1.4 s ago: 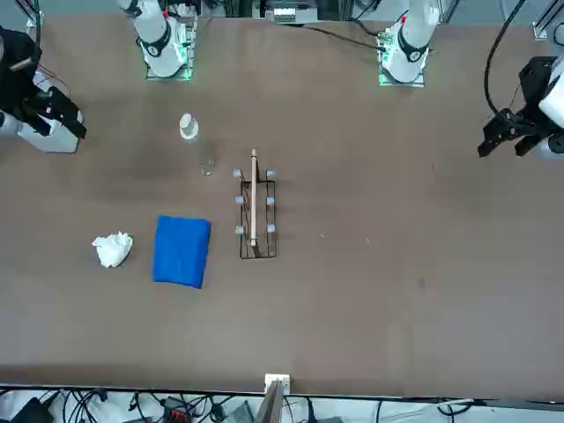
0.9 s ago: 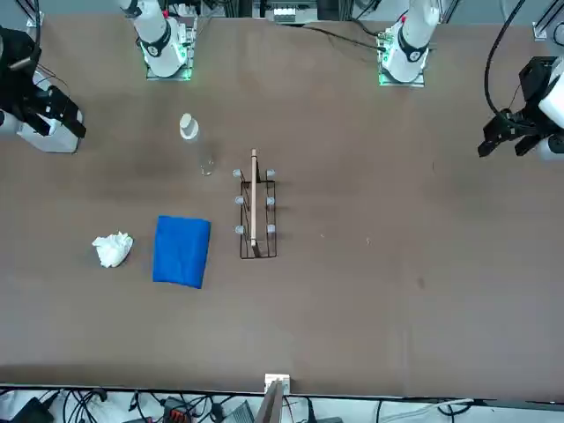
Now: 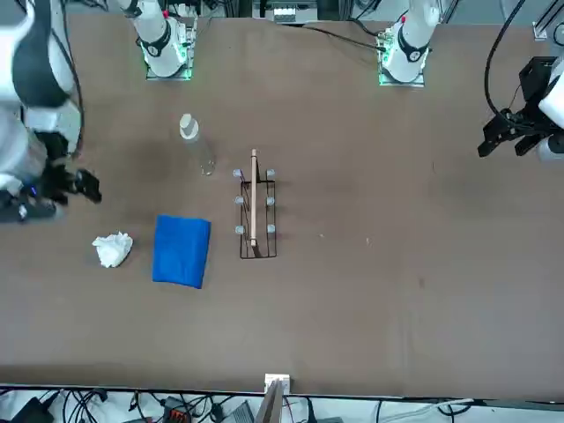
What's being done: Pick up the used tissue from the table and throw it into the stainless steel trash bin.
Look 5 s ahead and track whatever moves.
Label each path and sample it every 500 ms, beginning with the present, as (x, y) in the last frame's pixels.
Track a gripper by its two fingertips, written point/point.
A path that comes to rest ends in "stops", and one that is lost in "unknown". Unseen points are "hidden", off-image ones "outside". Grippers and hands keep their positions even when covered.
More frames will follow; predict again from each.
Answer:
crumpled white tissue: (113, 249) (113, 249) (113, 249) (113, 249) (113, 249) (111, 247) (100, 235) (70, 200) (38, 161) (25, 136) (29, 120)
left gripper: (99, 201)/(65, 204) (106, 229)/(78, 236) (119, 238)/(93, 247) (127, 243)/(104, 254) (129, 244)/(109, 254) (126, 242)/(110, 250) (112, 232)/(97, 239) (80, 199)/(66, 206) (51, 162)/(35, 168) (40, 137)/(25, 143) (43, 121)/(28, 129)

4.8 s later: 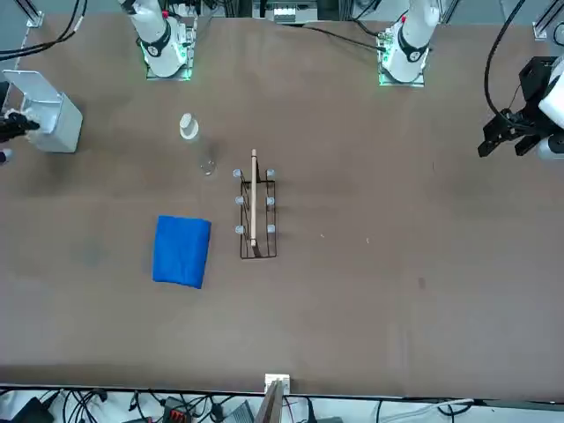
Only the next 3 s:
crumpled white tissue: (23, 124) (39, 119) (45, 127) stops
left gripper: (40, 126)/(25, 132) (45, 117)/(30, 128) (37, 112)/(21, 129) (24, 137)/(4, 155) (27, 166)/(1, 191) (48, 181)/(15, 205) (67, 171)/(31, 188)

